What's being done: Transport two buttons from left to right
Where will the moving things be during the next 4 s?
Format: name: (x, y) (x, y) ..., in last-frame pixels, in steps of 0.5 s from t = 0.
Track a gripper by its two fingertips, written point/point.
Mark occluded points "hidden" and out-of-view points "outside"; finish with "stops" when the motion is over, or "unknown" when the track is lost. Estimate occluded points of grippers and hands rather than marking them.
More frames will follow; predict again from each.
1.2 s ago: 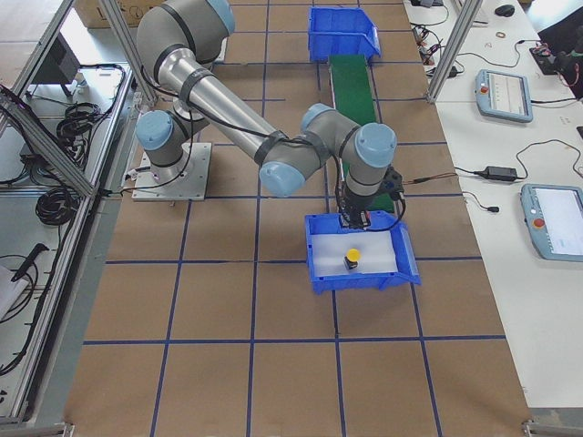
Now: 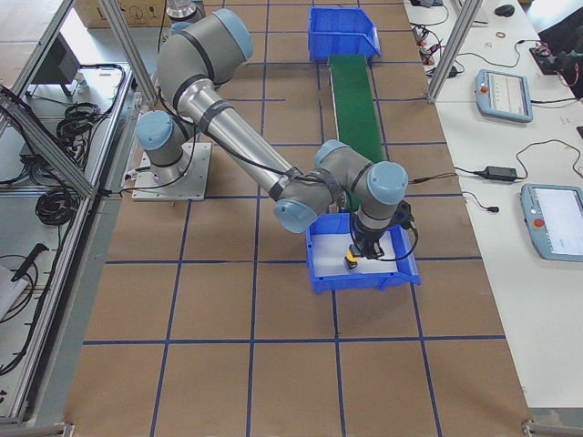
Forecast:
red push button with black body: (369, 251) (368, 252) (367, 254) (370, 249) (374, 241) (377, 234) stops
robot's right gripper: (359, 243)/(365, 255) (356, 243)/(361, 254) (357, 244)/(363, 256) (355, 236)/(368, 262) (366, 204)/(382, 229) (372, 143)/(385, 166) (351, 98)/(356, 119) (338, 78)/(339, 97) (333, 67)/(333, 85)

